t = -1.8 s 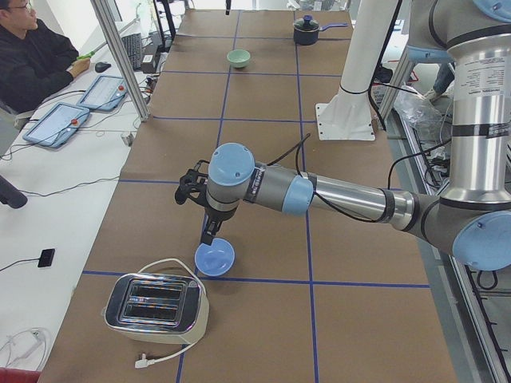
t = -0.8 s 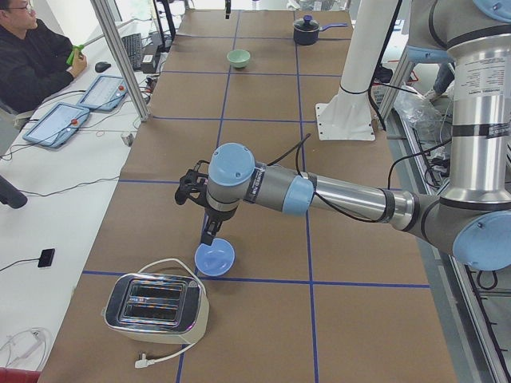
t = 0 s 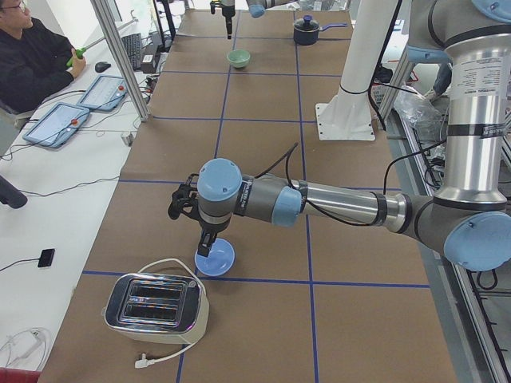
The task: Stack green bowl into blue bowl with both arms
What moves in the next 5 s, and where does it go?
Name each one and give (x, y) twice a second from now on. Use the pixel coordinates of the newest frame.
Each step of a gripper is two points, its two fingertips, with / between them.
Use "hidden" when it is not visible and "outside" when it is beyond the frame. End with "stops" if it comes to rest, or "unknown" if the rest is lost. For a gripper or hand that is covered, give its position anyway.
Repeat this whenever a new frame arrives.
robot's left gripper: (206, 249)/(217, 221) (201, 253)/(209, 226) (197, 269)/(204, 243) (199, 270)/(205, 245) (203, 272)/(207, 247) (211, 277)/(215, 252) (216, 278)/(219, 253) (217, 282)/(221, 258) (217, 283)/(221, 259) (217, 281)/(220, 261) (217, 273)/(218, 267)

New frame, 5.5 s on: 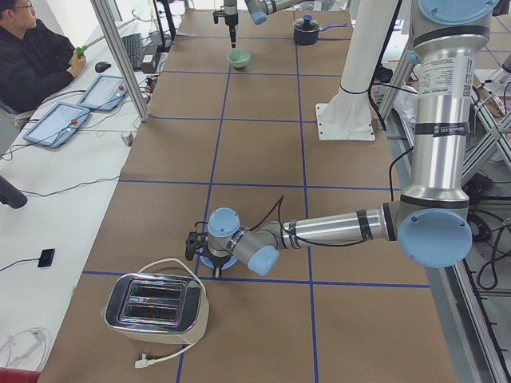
blue bowl: (218, 253) (213, 220) (208, 186) (208, 170) (210, 158) (215, 144) (226, 126) (235, 120) (243, 117) (251, 115) (252, 114)
green bowl: (239, 58) (239, 58) (239, 58) (238, 58) (237, 58) (233, 57) (224, 53) (219, 50) (216, 48) (212, 46) (212, 47)
robot's left gripper: (218, 270)/(218, 269) (216, 249)/(216, 248) (208, 202)/(208, 201) (207, 168)/(207, 167) (210, 165)/(210, 164) (213, 159)/(213, 158) (226, 139)/(226, 138) (241, 126)/(241, 125) (249, 123)/(249, 122) (253, 125)/(253, 124) (254, 122)/(254, 122)
robot's right gripper: (233, 48)/(233, 41) (234, 48)/(233, 41) (236, 50)/(235, 42) (237, 55)/(236, 48) (236, 56)/(235, 51) (234, 54)/(234, 54) (226, 49)/(226, 49) (218, 45)/(218, 45) stops

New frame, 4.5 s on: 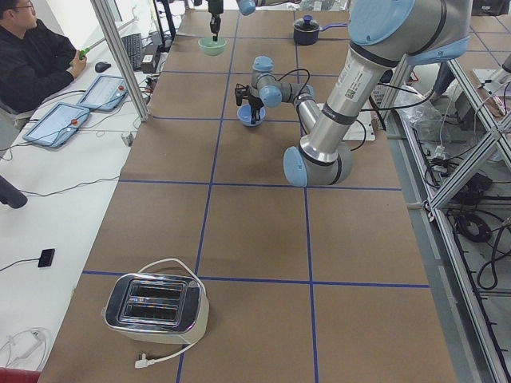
green bowl: (212, 46) (212, 47) (212, 48) (222, 64) (231, 79) (243, 96) (250, 104) stops
robot's left gripper: (253, 125)/(253, 124) (254, 122)/(254, 122) (252, 123)/(252, 113) (233, 131)/(236, 115) (208, 155)/(215, 136) (198, 176)/(208, 154) (198, 189)/(208, 166) (198, 190)/(208, 167) (200, 192)/(210, 169) stops
robot's right gripper: (215, 42)/(215, 42) (215, 42)/(215, 42) (215, 44)/(215, 44) (220, 59)/(220, 59) (232, 77)/(232, 76) (245, 92)/(246, 92) (255, 101)/(255, 101) (257, 102)/(257, 102) (256, 102)/(256, 102) (252, 100)/(252, 100) (251, 101)/(252, 100)

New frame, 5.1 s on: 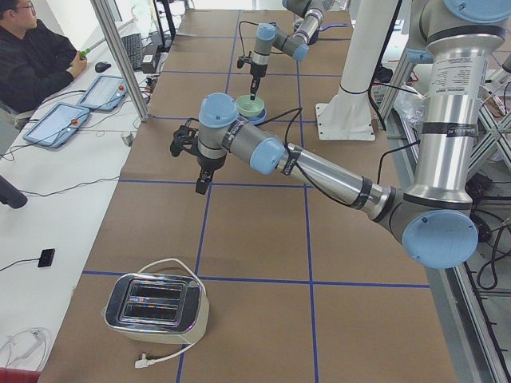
robot's left gripper: (202, 191)/(212, 168) (202, 191)/(212, 168) (202, 192)/(212, 168) (202, 192)/(212, 168) (202, 192)/(212, 169) (203, 192)/(212, 169) (202, 193)/(212, 170) (203, 204)/(214, 181) (203, 211)/(215, 187) (204, 215)/(216, 190) (205, 219)/(217, 194)
robot's right gripper: (251, 101)/(252, 100) (251, 102)/(251, 102) (251, 103)/(251, 102) (253, 105)/(253, 104) (253, 105)/(253, 105) (250, 105)/(251, 102) (233, 86)/(236, 80) (220, 58)/(220, 52) (216, 33)/(218, 28) (222, 25)/(223, 19) (228, 17)/(228, 10)

